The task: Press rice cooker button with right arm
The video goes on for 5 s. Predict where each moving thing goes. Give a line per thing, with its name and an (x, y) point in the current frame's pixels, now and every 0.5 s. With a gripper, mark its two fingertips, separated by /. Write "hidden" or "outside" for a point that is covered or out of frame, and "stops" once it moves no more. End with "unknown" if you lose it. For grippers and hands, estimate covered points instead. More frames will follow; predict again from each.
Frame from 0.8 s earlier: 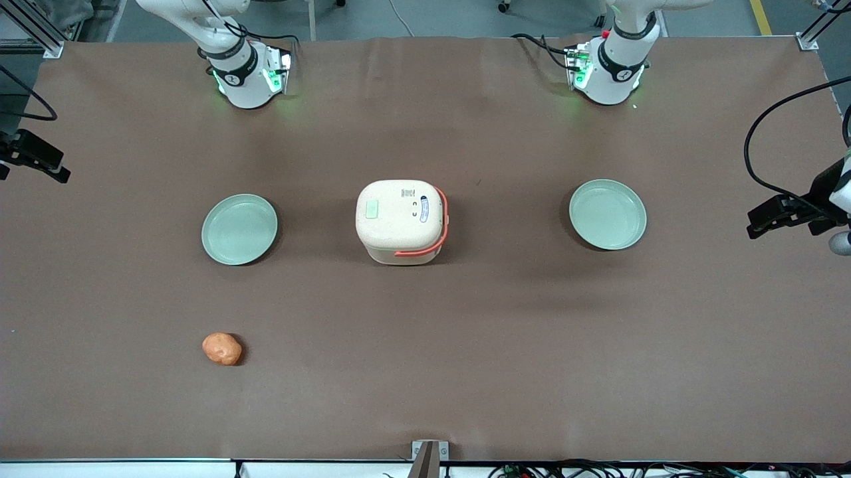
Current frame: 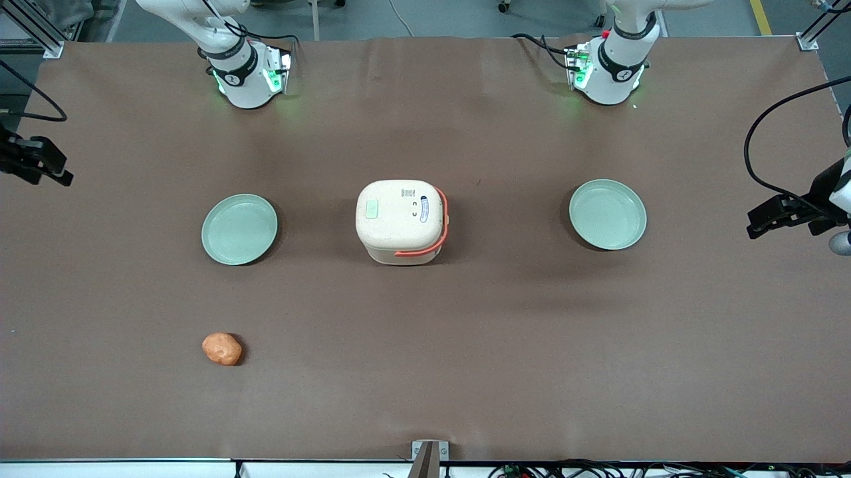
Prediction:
cream rice cooker lid: (399, 212) (399, 212) (399, 212) (399, 212) (399, 212) (399, 212) (399, 212) (401, 210) (414, 198) (433, 195) (433, 195)
gripper: (43, 181)/(73, 182) (173, 199)/(174, 199) (294, 204)/(294, 204) (352, 197)/(353, 197) (362, 206)/(363, 206) (372, 206)/(373, 206) (373, 208)/(374, 208) (368, 203)/(369, 203) (319, 190)/(326, 191) (175, 205)/(209, 221) (66, 195)/(111, 206)

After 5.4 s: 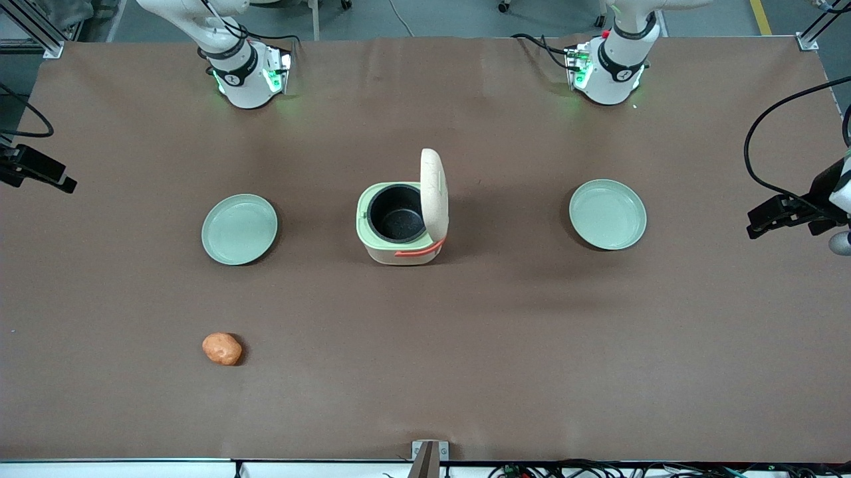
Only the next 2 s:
gripper: (24, 183)/(73, 189) (11, 177)/(66, 182) (4, 178)/(59, 183) outside/(54, 184) (6, 179)/(61, 184)

